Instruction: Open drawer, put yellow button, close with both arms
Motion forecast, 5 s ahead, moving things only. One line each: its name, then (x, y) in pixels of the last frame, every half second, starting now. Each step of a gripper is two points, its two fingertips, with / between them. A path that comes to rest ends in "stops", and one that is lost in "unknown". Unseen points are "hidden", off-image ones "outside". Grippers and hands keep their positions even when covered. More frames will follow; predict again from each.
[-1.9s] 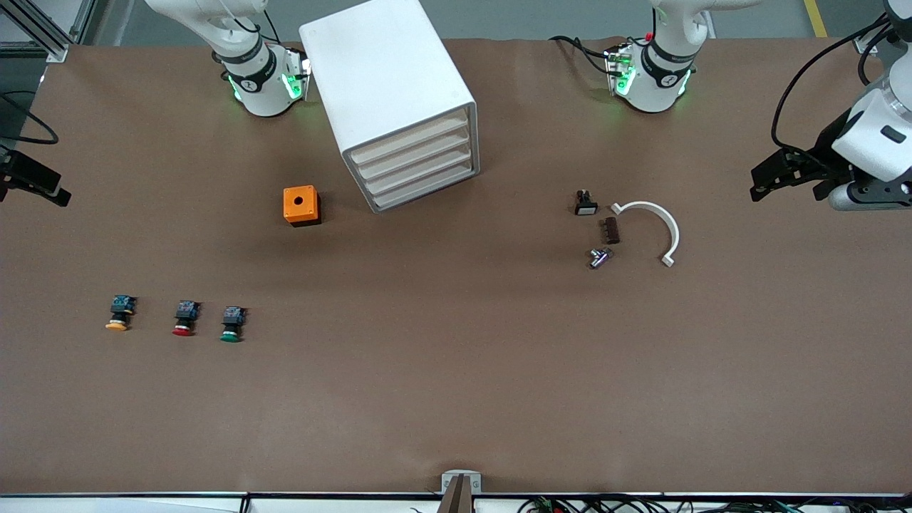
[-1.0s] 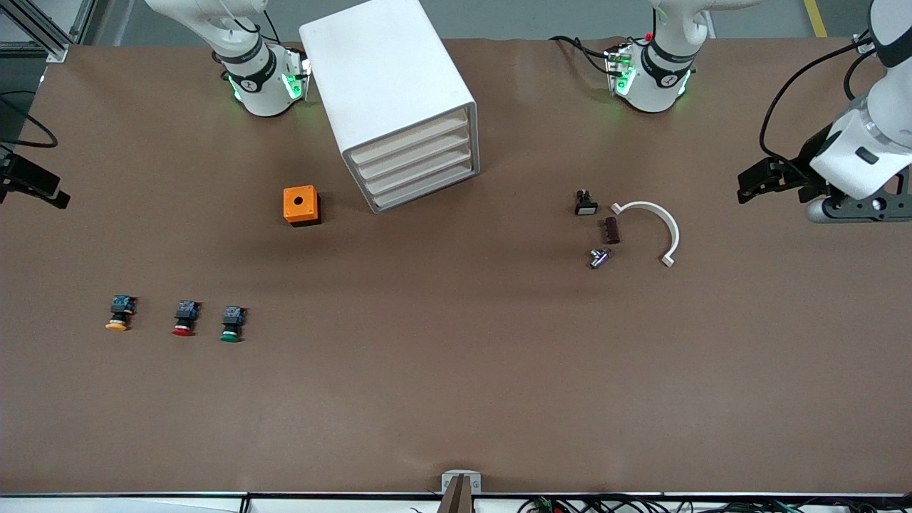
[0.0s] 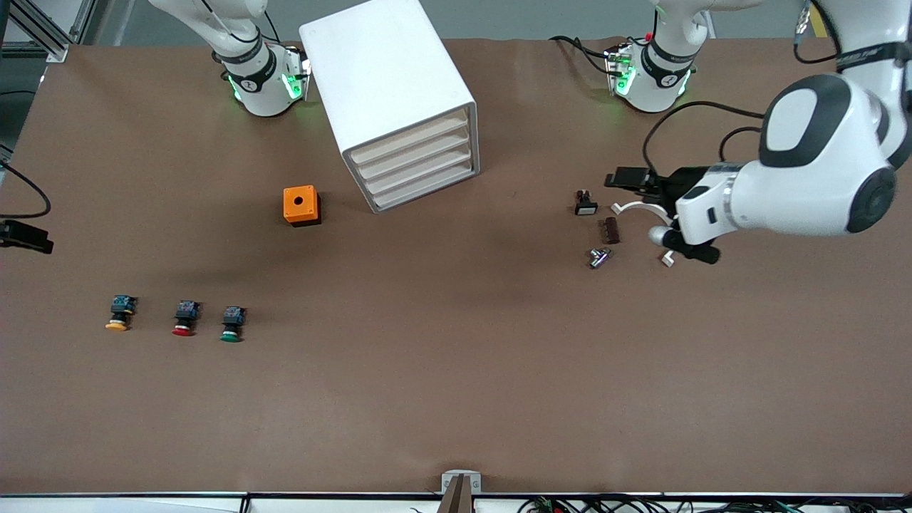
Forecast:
yellow push button: (121, 312) (121, 312) (121, 312) (121, 312) (121, 312) (121, 312) (120, 314) (117, 310) (131, 288) (149, 260) (166, 233)
white cabinet drawer: (392, 90) (392, 90) (392, 90) (392, 90) (392, 90) (392, 90) (392, 90) (392, 90) (399, 106) (409, 127) (419, 149)
robot's left gripper: (609, 182)/(643, 197) (520, 182)/(548, 200) (461, 161)/(481, 183) (437, 145)/(450, 168) (425, 145)/(432, 163) (412, 137)/(418, 154) (402, 134)/(408, 148) (399, 135)/(401, 140) (400, 139)/(401, 141) (420, 173)/(421, 175) (432, 194)/(434, 197)
robot's right gripper: outside/(47, 247) (26, 279)/(77, 282) (56, 288)/(101, 291) (84, 293)/(126, 292) (93, 304)/(133, 302) (97, 306)/(134, 306) (111, 310)/(128, 310) (112, 310)/(129, 309) (103, 283)/(122, 284) (126, 253)/(146, 256) (160, 221)/(181, 226)

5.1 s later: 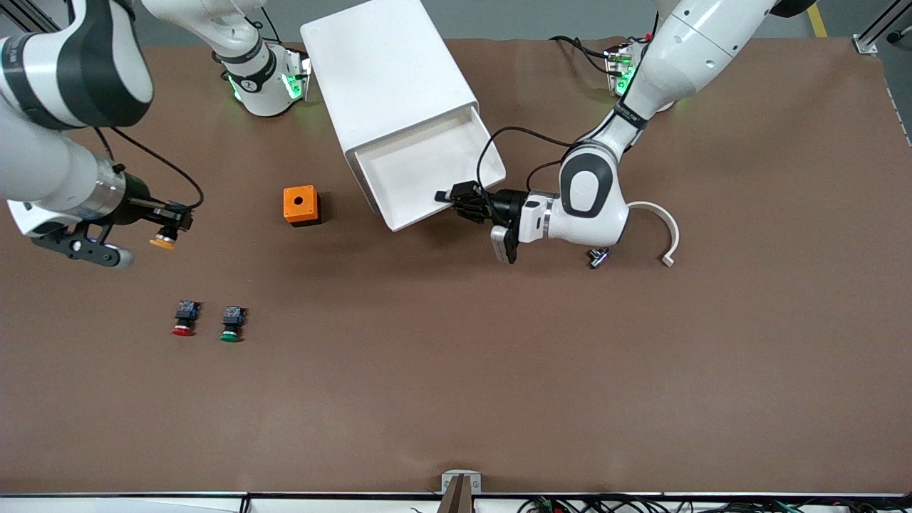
yellow push button: (170, 228) (240, 197) (324, 167) (379, 169) (407, 177) (422, 183) (422, 183) (423, 183) (423, 184) (423, 184) (418, 177)
robot's left gripper: (435, 197)/(436, 199) (444, 201)/(454, 212) (472, 225)/(498, 233) (527, 250)/(566, 261) (571, 273)/(613, 284) (589, 289)/(633, 294) (591, 297)/(636, 295) (585, 296)/(629, 292) (529, 277)/(570, 264) (472, 247)/(510, 230) (445, 224)/(482, 208)
robot's right gripper: (169, 216)/(189, 222) (238, 185)/(257, 195) (329, 152)/(345, 166) (385, 155)/(396, 171) (413, 166)/(423, 181) (424, 169)/(434, 184) (422, 168)/(436, 190) (416, 158)/(439, 195) (319, 140)/(352, 179) (175, 151)/(221, 173) (102, 177)/(154, 188)

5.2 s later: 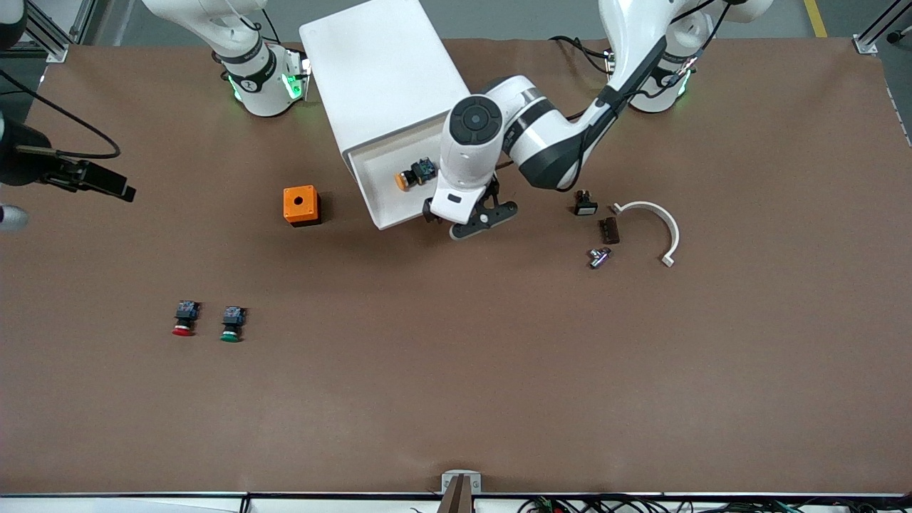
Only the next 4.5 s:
white cabinet drawer: (418, 152) (405, 122) (393, 92) stops
robot's left gripper: (438, 218)/(476, 202) (411, 184)/(448, 169) (398, 167)/(435, 153) (392, 161)/(429, 147) (429, 221)/(467, 207) (489, 266)/(531, 257) (585, 274)/(632, 272) (687, 251)/(741, 253) (760, 218)/(818, 218) (763, 213)/(821, 210)
robot's right gripper: (79, 186)/(131, 195) (54, 195)/(108, 203) (38, 200)/(95, 206) stops

